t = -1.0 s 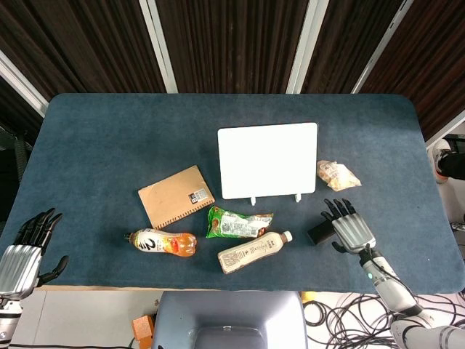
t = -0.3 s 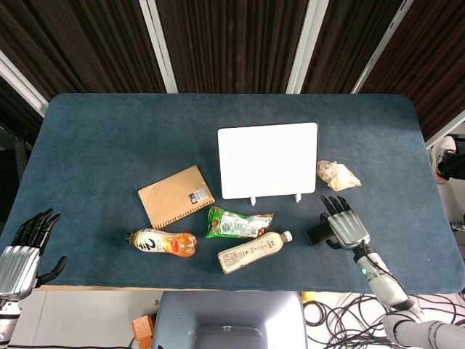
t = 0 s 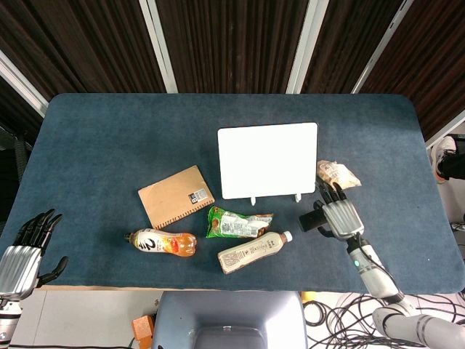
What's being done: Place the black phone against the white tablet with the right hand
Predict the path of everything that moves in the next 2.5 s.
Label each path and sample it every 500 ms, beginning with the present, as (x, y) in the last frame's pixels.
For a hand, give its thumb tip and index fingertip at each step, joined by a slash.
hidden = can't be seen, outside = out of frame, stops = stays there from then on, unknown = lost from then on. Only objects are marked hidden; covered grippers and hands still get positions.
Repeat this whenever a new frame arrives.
black phone: (318, 218) (288, 177) (268, 168) (272, 167) stops
right robot hand: (319, 228)/(316, 203) (292, 186)/(285, 164) (273, 177)/(262, 158) (278, 175)/(265, 156) (276, 176)/(261, 145) (286, 188)/(268, 159)

